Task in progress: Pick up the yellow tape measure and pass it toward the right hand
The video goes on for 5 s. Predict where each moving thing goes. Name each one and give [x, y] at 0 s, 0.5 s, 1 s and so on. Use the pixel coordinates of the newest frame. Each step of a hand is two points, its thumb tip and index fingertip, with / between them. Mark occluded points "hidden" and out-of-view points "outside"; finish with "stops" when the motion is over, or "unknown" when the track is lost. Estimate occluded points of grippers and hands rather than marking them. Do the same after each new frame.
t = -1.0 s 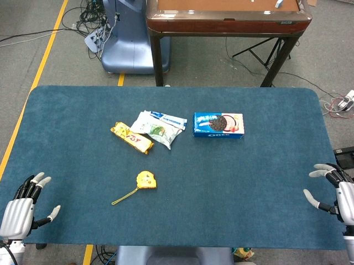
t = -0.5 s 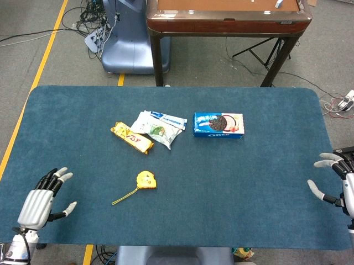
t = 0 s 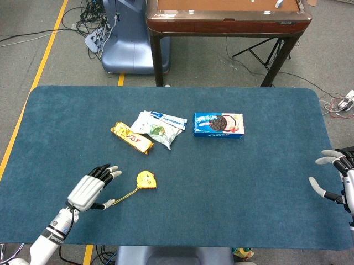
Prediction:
yellow tape measure: [147, 180] [147, 180] [147, 180] [147, 180] [147, 179] [147, 179] [147, 177] [146, 171] [144, 162] [147, 157] [148, 156]
left robot hand: [114, 200]/[121, 173] [128, 193]/[134, 167] [139, 192]/[143, 168] [142, 190]/[144, 166] [143, 189]/[144, 167] [145, 188]/[145, 167] [147, 187]/[145, 166] [146, 181]/[142, 160] [145, 172]/[138, 149] [148, 168]/[141, 144] [149, 167]/[142, 143]
right robot hand: [310, 178]/[316, 162] [312, 179]/[318, 163] [316, 181]/[322, 165] [320, 183]/[327, 167] [321, 183]/[328, 167] [322, 183]/[329, 167] [320, 183]/[327, 166] [293, 176]/[296, 158] [235, 166]/[233, 143] [184, 163]/[179, 134] [163, 163]/[157, 135]

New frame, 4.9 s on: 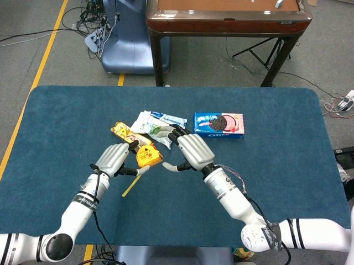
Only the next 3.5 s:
yellow tape measure: [148, 156] [148, 157] [146, 156] [144, 155] [143, 155] [141, 155] [137, 155] [126, 162]
left robot hand: [149, 167]/[142, 143] [149, 167]/[142, 144] [147, 166]/[140, 143] [144, 165]/[137, 143] [143, 165]/[137, 142] [142, 164]/[134, 141] [136, 165]/[129, 144] [124, 172]/[120, 154]
right robot hand: [164, 164]/[157, 135] [160, 161]/[155, 132] [160, 157]/[156, 130] [164, 149]/[160, 127] [164, 146]/[165, 137] [164, 144]/[165, 141] [173, 142]/[174, 139] [192, 138]/[193, 135]

